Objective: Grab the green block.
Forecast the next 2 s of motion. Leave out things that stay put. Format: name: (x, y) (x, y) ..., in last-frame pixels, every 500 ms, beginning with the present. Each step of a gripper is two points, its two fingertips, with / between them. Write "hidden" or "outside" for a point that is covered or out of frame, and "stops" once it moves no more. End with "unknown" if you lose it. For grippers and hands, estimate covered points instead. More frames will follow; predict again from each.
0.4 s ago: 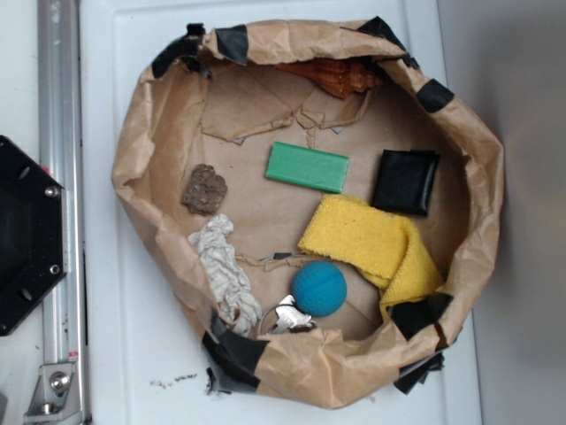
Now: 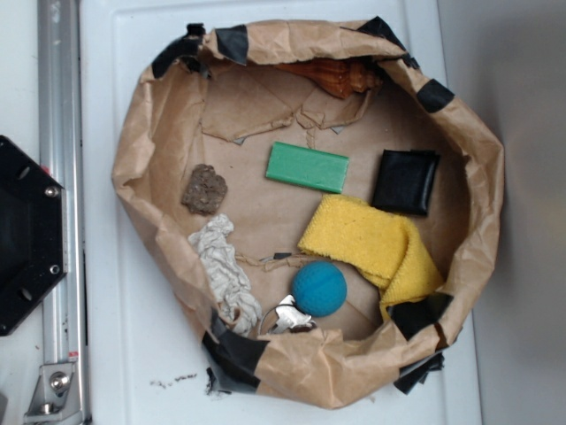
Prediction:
black robot gripper: outside (184, 93)/(165, 172) (310, 115)/(290, 189) (317, 135)/(302, 194) (320, 142)/(310, 182)

